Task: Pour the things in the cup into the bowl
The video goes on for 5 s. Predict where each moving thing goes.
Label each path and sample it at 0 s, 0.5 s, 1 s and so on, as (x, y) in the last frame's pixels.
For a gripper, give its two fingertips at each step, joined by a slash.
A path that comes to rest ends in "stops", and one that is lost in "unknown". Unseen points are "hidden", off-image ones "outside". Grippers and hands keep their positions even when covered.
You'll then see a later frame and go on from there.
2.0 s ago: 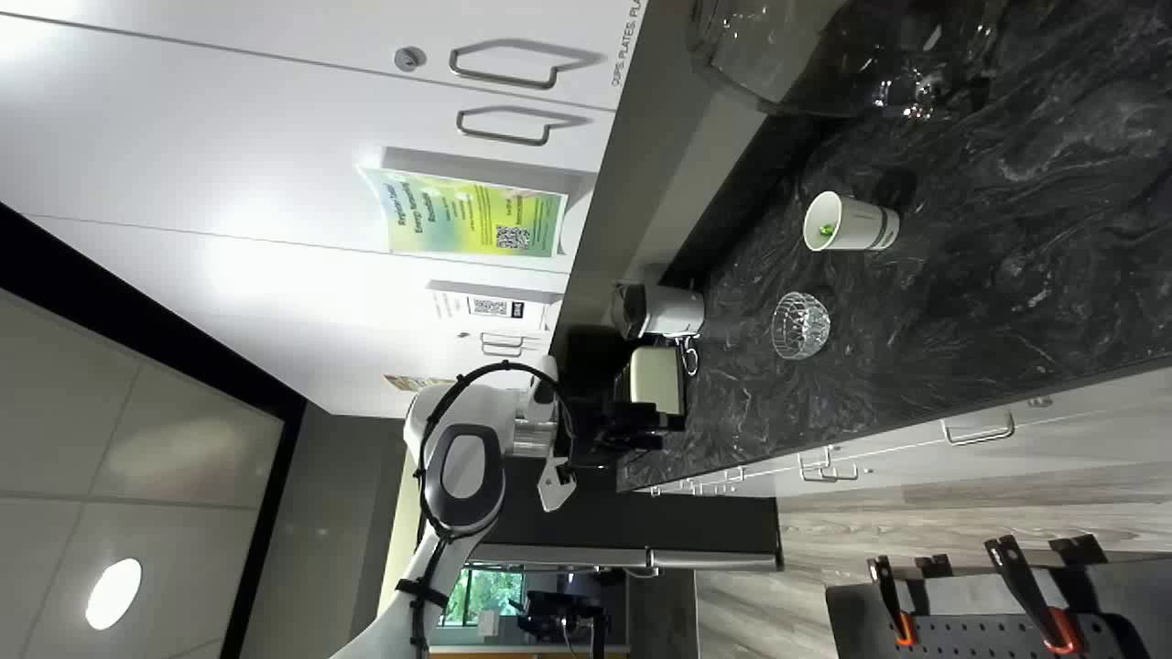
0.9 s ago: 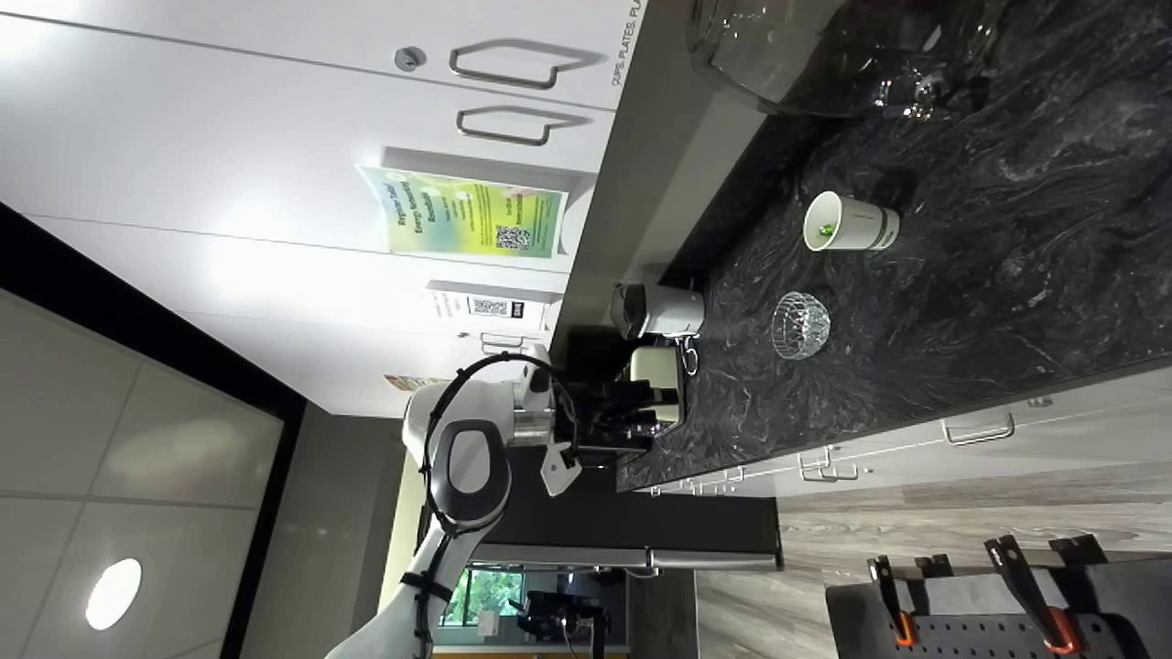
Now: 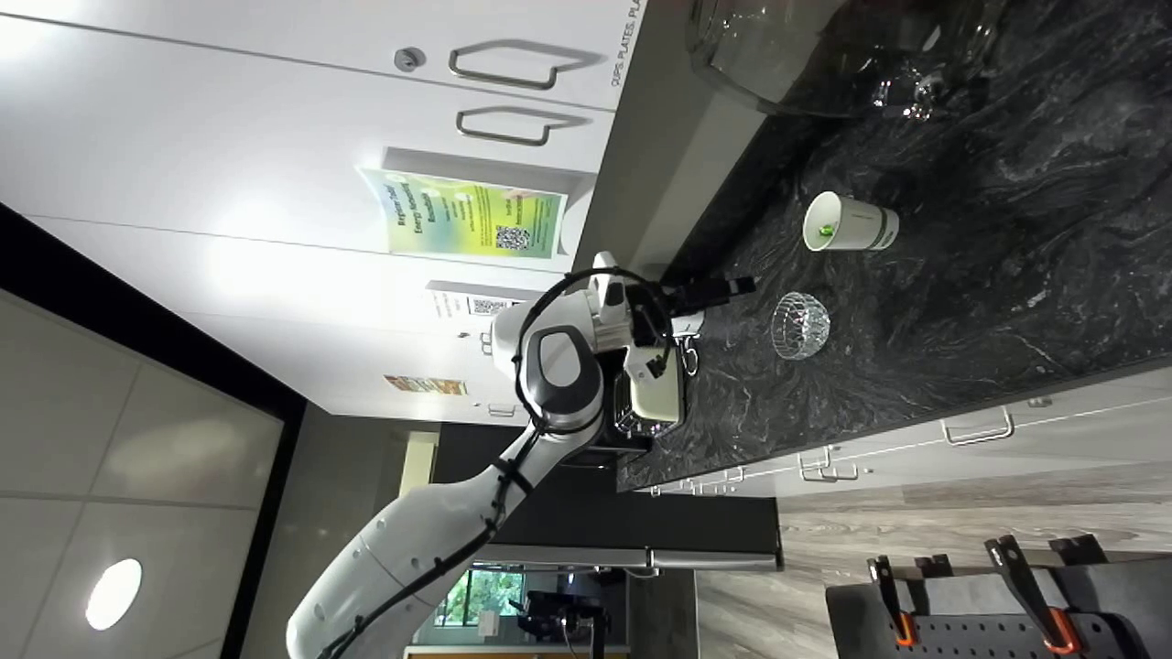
white paper cup with green stripe: (850, 223) (850, 223) (850, 223) (850, 223) (850, 223) (850, 223) (850, 223) (854, 217) (842, 229) (821, 269) (802, 305)
gripper: (750, 283)/(727, 296) (782, 275)/(756, 287) (783, 257)/(754, 269) (804, 232)/(772, 246) (831, 220)/(798, 233) (856, 215)/(820, 226) (873, 205)/(840, 213) (862, 204)/(851, 207) (832, 219)/(830, 219) (809, 249)/(807, 250) (782, 288)/(781, 289)

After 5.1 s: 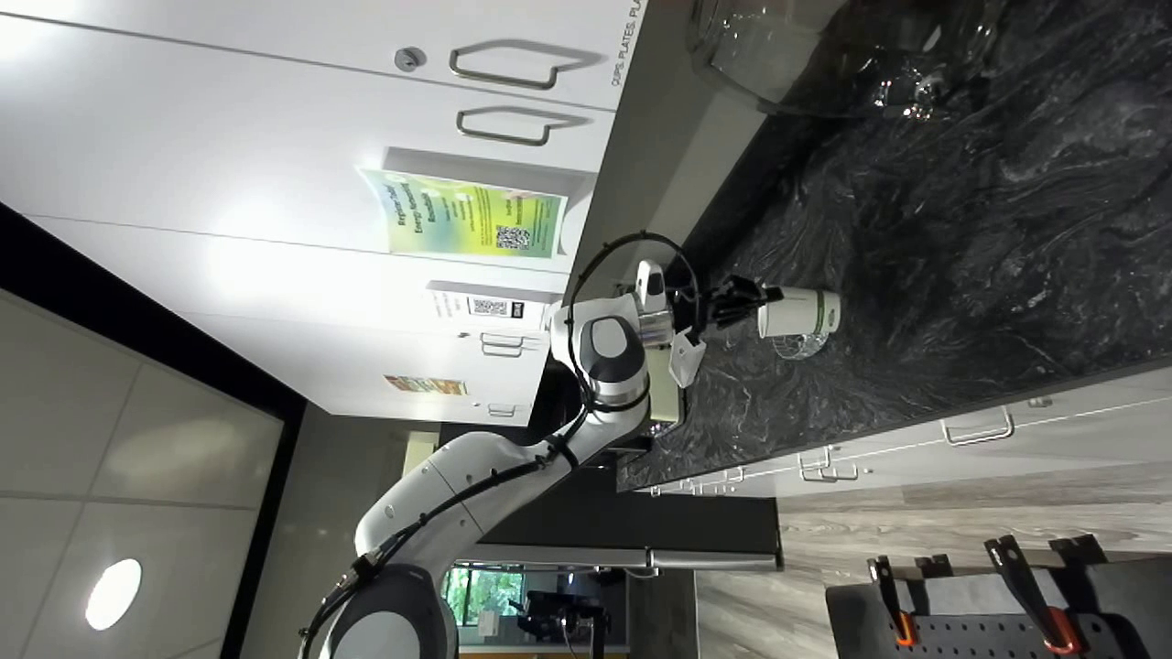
white paper cup with green stripe: (798, 313) (790, 320) (795, 313) (788, 303) (776, 302) (773, 299) (776, 295) (779, 296) (779, 299) (774, 304) (766, 307)
gripper: (777, 293)/(777, 294) (769, 301)/(769, 302) (770, 295)/(770, 296) (762, 289)/(762, 290) (748, 295)/(748, 296) (741, 295)/(742, 296) (744, 292)/(745, 293) (749, 296)/(750, 296) (749, 298)/(750, 298) (742, 305)/(743, 306) (735, 313)/(737, 313)

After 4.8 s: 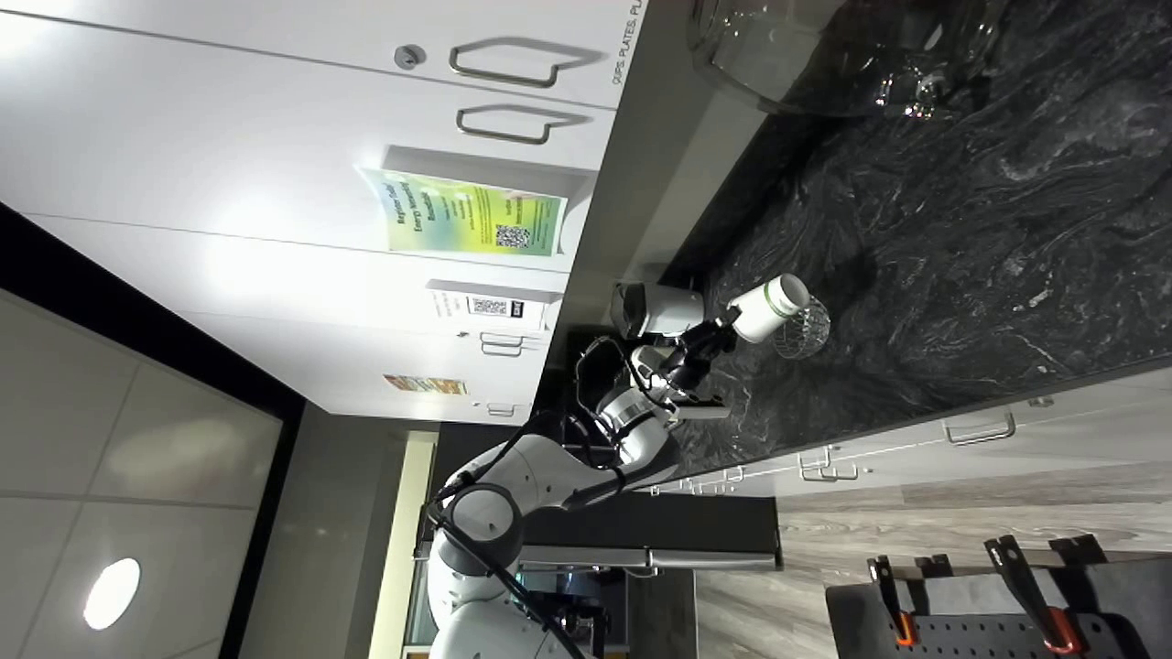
white paper cup with green stripe: (767, 308) (766, 305) (771, 300) (770, 306) (766, 308) (762, 309) (761, 307) (770, 301) (784, 289) stops
gripper: (737, 311)/(739, 311) (735, 310)/(737, 310) (741, 306)/(742, 306) (743, 311)/(744, 311) (737, 316)/(739, 316) (734, 315)/(736, 315) (733, 313)/(735, 313) (740, 306)/(742, 307) (754, 291)/(755, 291) stops

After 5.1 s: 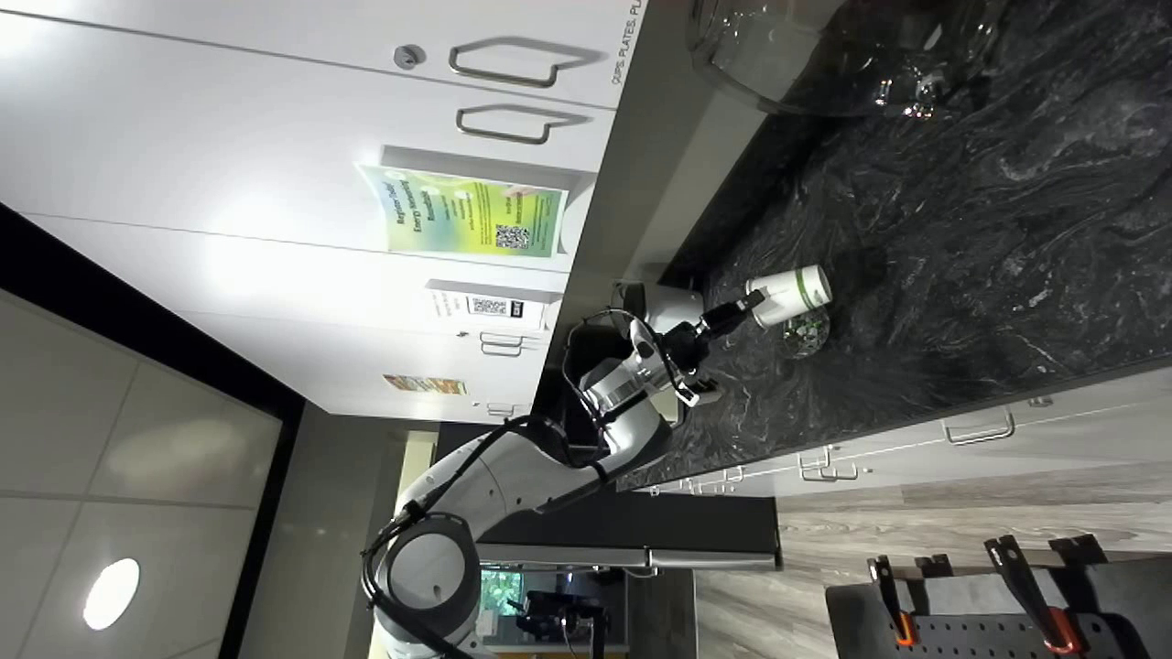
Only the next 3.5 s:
white paper cup with green stripe: (787, 295) (791, 299) (799, 300) (806, 300) (815, 296) (826, 291) stops
gripper: (760, 296)/(760, 296) (764, 297)/(764, 297) (778, 294)/(778, 294) (786, 294)/(785, 294) (796, 294)/(795, 294) (810, 291)/(796, 296) (795, 299)/(771, 306) (767, 321)/(749, 327)

